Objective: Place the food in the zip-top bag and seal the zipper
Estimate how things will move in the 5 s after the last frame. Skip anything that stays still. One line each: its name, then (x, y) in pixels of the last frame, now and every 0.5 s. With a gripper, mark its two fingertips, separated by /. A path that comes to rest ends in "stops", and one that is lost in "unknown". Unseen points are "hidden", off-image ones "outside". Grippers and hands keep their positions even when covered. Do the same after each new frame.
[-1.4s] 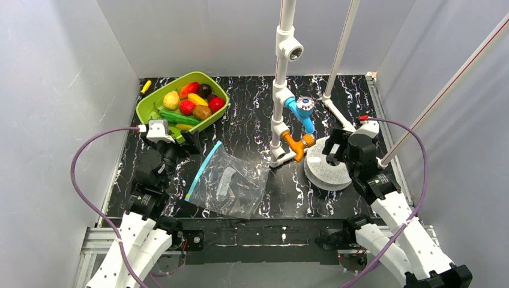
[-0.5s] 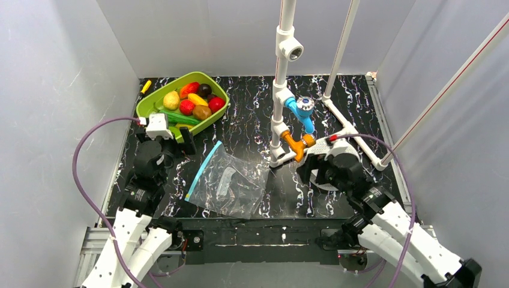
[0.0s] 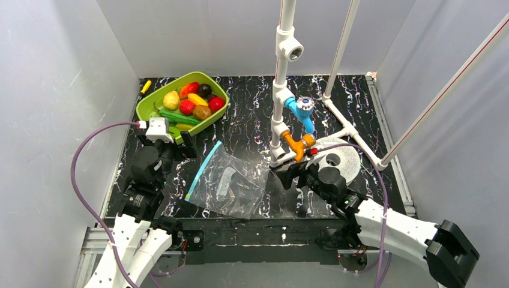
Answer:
white pipe frame with blue and orange taps: (318, 107) (319, 106) (320, 104) (321, 103) (323, 99) (324, 95) (325, 91) (325, 87) (324, 83) stops
robot's left gripper: (167, 133)/(195, 133) (171, 133)/(198, 134) (173, 134)/(200, 135) (175, 134)/(201, 135) (176, 134)/(202, 135) stops
robot's right gripper: (277, 171)/(295, 163) (275, 158)/(294, 152) (277, 152)/(294, 149) (281, 147)/(298, 145) (280, 140)/(297, 138) (278, 132)/(295, 130) (275, 126)/(291, 125) (270, 117)/(286, 115) (268, 110)/(284, 110) (268, 106)/(284, 106) (271, 105)/(287, 105)

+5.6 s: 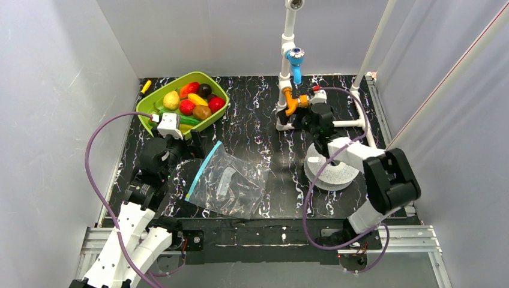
clear zip-top bag with blue zipper: (227, 184) (227, 184) (230, 186) (235, 190) (239, 194) (241, 197) (242, 197) (242, 197) (242, 198) (242, 196) (241, 187)
robot's left gripper: (180, 134)/(206, 136) (182, 134)/(207, 137) (198, 143)/(221, 144) (206, 155)/(225, 151) (217, 161)/(231, 157) (230, 162)/(231, 162) (223, 151)/(224, 151) (218, 156)/(226, 152) (223, 162)/(240, 159) (235, 164)/(250, 164) (239, 159)/(240, 159)
robot's right gripper: (279, 112)/(297, 114) (289, 127)/(307, 130) (296, 146)/(316, 149) (280, 169)/(296, 170) (279, 168)/(295, 169) (277, 171)/(293, 172) (269, 174)/(285, 174) (262, 173)/(277, 171) (267, 190)/(283, 187) (271, 199)/(288, 200) (267, 194)/(285, 195)

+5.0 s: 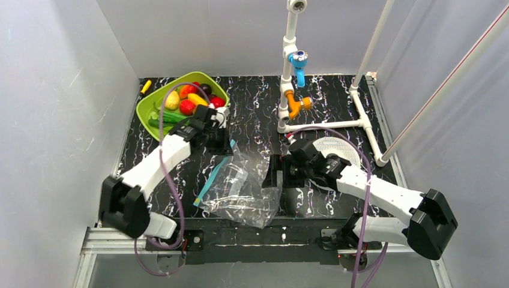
clear zip-top bag with blue zipper: (241, 187) (243, 181) (243, 186) (249, 189) (250, 193) (251, 192) (254, 191) (261, 189) (255, 190) (252, 185) (248, 179)
robot's left gripper: (232, 154)/(233, 154) (210, 155)/(211, 155) (215, 164)/(215, 163) (221, 164)/(222, 163) (222, 166)/(223, 165) (223, 167)/(223, 166) (222, 169)/(224, 165) (215, 171)/(229, 162) (234, 172)/(238, 171) (234, 176)/(234, 176) (230, 170)/(231, 169)
robot's right gripper: (262, 185)/(281, 186) (239, 180)/(259, 170) (232, 189)/(248, 174) (225, 191)/(239, 174) (223, 198)/(236, 177) (227, 188)/(234, 178) (231, 182)/(231, 182) (241, 175)/(241, 175) (239, 173)/(239, 173) (239, 174)/(239, 174) (232, 165)/(241, 160)

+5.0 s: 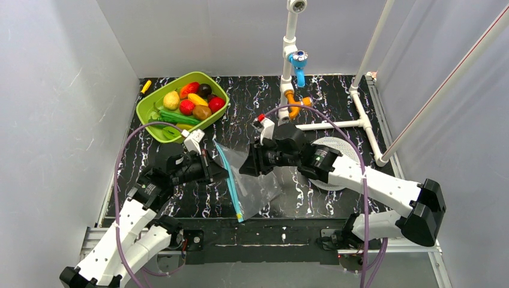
clear zip-top bag with blue zipper: (247, 179) (247, 175) (247, 174) (247, 173) (248, 169) (258, 165) (269, 165) (277, 166) (280, 171) (284, 173) (288, 174)
robot's left gripper: (231, 174)/(231, 174) (229, 168)/(229, 168) (230, 167)/(230, 167) (229, 170)/(230, 169) (232, 168)/(232, 167) (236, 169)/(237, 169) (240, 171)/(241, 170) (228, 160)/(246, 158) (176, 136)/(196, 122) (168, 122)/(181, 104) (169, 124)/(173, 108)
robot's right gripper: (239, 171)/(244, 168) (229, 171)/(241, 164) (231, 171)/(242, 164) (238, 167)/(241, 164) (249, 157)/(249, 157) (269, 150)/(269, 150) (282, 150)/(282, 150) (276, 157)/(276, 157) (277, 161)/(277, 161) (282, 161)/(282, 161) (284, 163)/(284, 163)

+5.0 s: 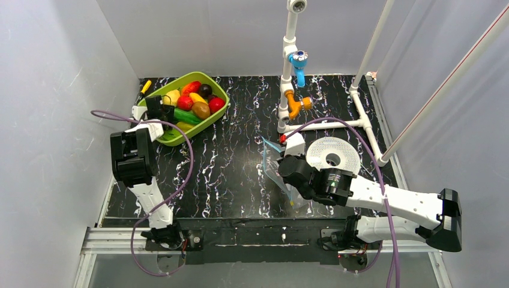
clear zip-top bag with blue zipper: (288, 174) (288, 174) (288, 174) (288, 174) (279, 174) (261, 170) (252, 171) (253, 169) (256, 162) (259, 161) (259, 157)
long green chili pepper: (176, 118) (176, 117) (173, 117) (174, 117) (182, 101) (206, 117) (233, 127) (238, 133) (235, 139) (236, 141) (237, 145)
brown toy potato: (201, 110) (201, 110) (196, 118) (195, 122) stops
robot's left gripper: (171, 119)/(172, 110) (176, 123)/(176, 117) (169, 117)/(170, 113) (170, 115)/(171, 111) (194, 92)/(195, 90) (215, 116)/(216, 118) (241, 124)/(242, 126) (243, 136)/(245, 137) (240, 142)/(242, 142) (243, 143)/(245, 143) (242, 147)/(245, 145)
robot's right gripper: (284, 163)/(284, 163) (284, 163)/(284, 163) (283, 164)/(283, 164) (284, 164)/(284, 164) (269, 162)/(269, 162) (254, 158)/(254, 158) (251, 159)/(251, 159) (253, 148)/(253, 148) (253, 145)/(253, 145) (249, 141)/(249, 141) (252, 140)/(252, 140)

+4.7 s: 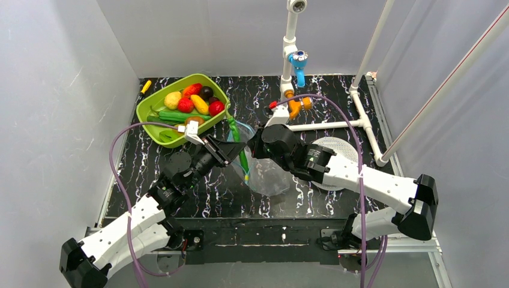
clear zip-top bag with blue zipper: (260, 161) (258, 155) (256, 154) (253, 157) (251, 161) (253, 168) (250, 169) (242, 167) (251, 167) (262, 169) (271, 167)
long green chili pepper: (236, 141) (238, 148) (248, 160) (251, 165) (250, 165) (251, 169) (249, 175) (244, 185) (252, 182) (259, 175) (267, 170)
robot's left gripper: (242, 143)/(245, 142) (242, 148)/(246, 145) (235, 153)/(247, 149) (231, 148)/(246, 143) (208, 155)/(223, 151) (226, 155)/(234, 154) (240, 158)/(247, 157) (249, 149)/(250, 149) (250, 154)/(251, 153) (247, 162)/(248, 162) (225, 154)/(246, 151)
robot's right gripper: (249, 141)/(249, 141) (252, 139)/(252, 139) (255, 138)/(255, 138) (251, 142)/(251, 142) (252, 153)/(252, 153) (252, 155)/(252, 155) (252, 155)/(252, 155) (261, 150)/(261, 150) (269, 152)/(269, 152) (268, 153)/(268, 153) (276, 151)/(276, 151)

